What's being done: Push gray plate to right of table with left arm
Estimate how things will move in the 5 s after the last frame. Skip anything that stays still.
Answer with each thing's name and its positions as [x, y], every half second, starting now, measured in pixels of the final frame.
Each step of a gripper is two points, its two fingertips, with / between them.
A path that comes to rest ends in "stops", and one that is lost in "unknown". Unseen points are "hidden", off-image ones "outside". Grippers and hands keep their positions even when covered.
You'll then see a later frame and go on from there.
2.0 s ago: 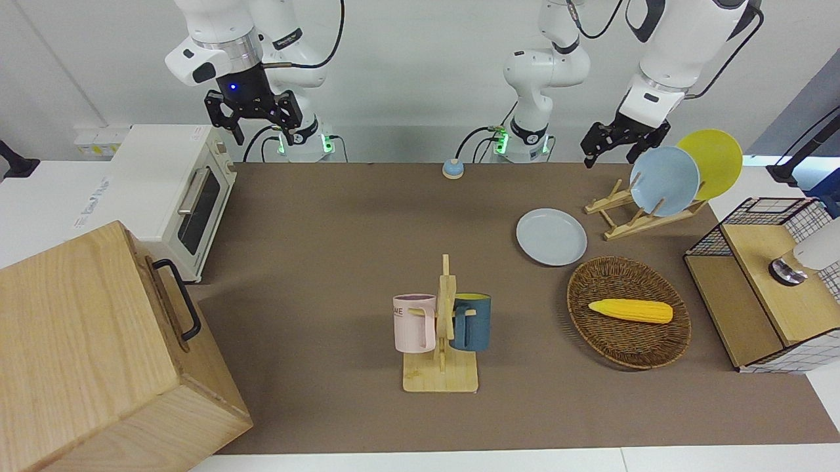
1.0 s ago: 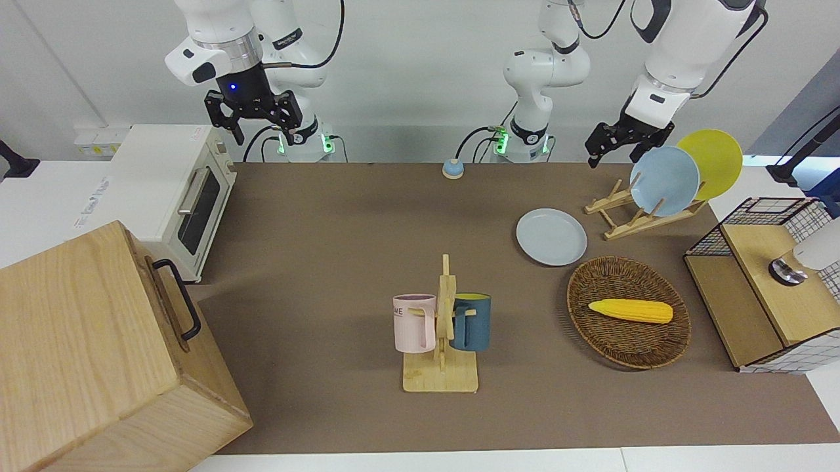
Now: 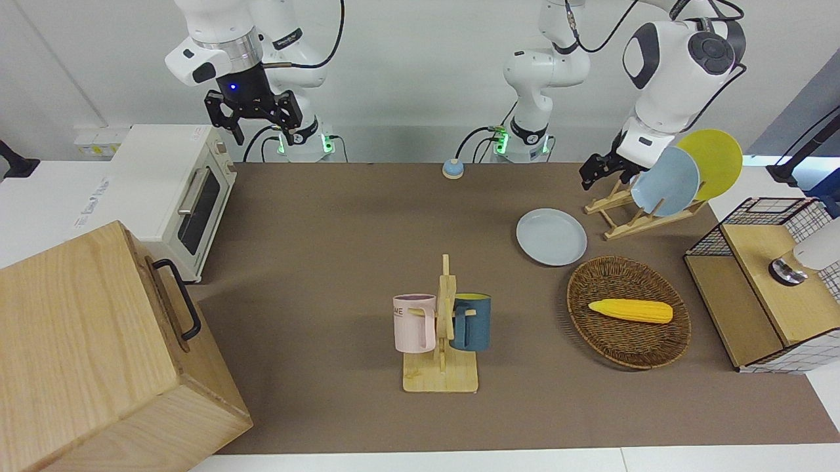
gray plate: [551, 236] [551, 236] [551, 236] [551, 236] [551, 236] [551, 236] [551, 236] [546, 233] [537, 233] [520, 233] [493, 232]
robot's left gripper: [587, 187]/[621, 181] [589, 198]/[621, 192] [583, 206]/[614, 200] [576, 214]/[604, 209] [570, 216]/[597, 211] [567, 220]/[587, 217] [568, 223]/[577, 221] [571, 224]/[572, 224] [568, 225]/[569, 224] [547, 225]/[548, 225] [523, 225]/[524, 225]

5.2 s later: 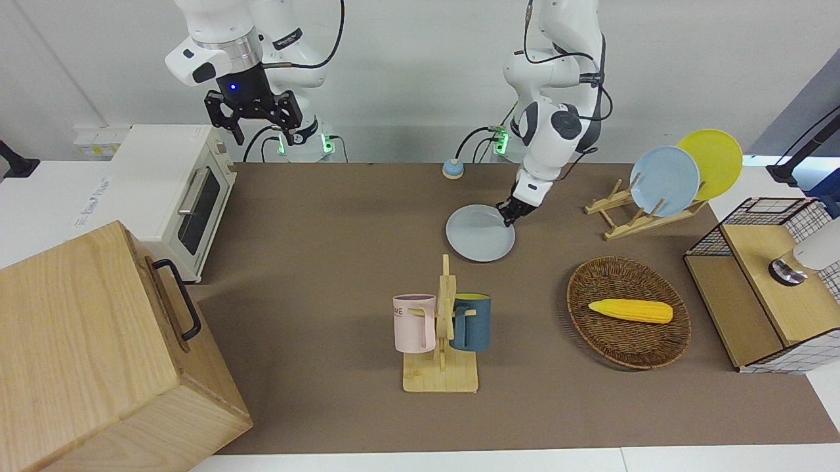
gray plate: [480, 232] [457, 229] [434, 226] [411, 223] [394, 219] [385, 223] [378, 229] stops
robot's left gripper: [506, 224]/[507, 224] [487, 224]/[487, 224] [458, 220]/[459, 220] [438, 216]/[439, 216] [423, 215]/[424, 215] [415, 218]/[415, 218] [406, 222]/[407, 222] [397, 223]/[412, 220] [401, 222]/[427, 216] [440, 219]/[470, 213] [493, 213]/[526, 210]

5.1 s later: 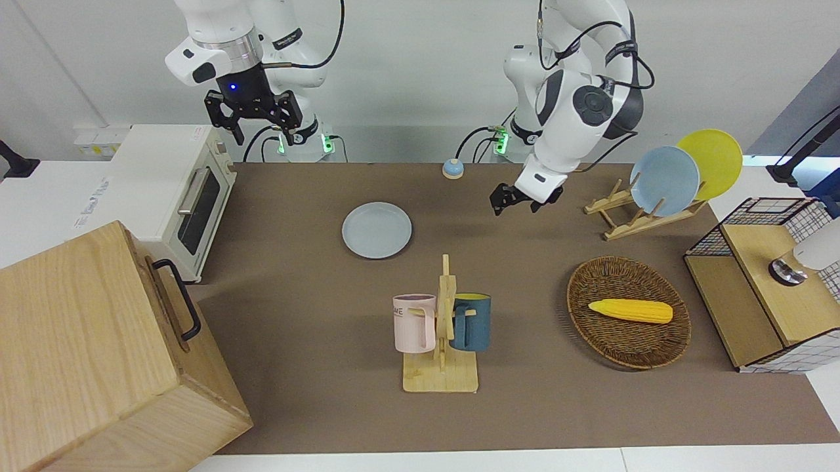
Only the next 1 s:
robot's left gripper: [502, 212]/[535, 209] [560, 195]/[596, 192] [594, 173]/[631, 168]

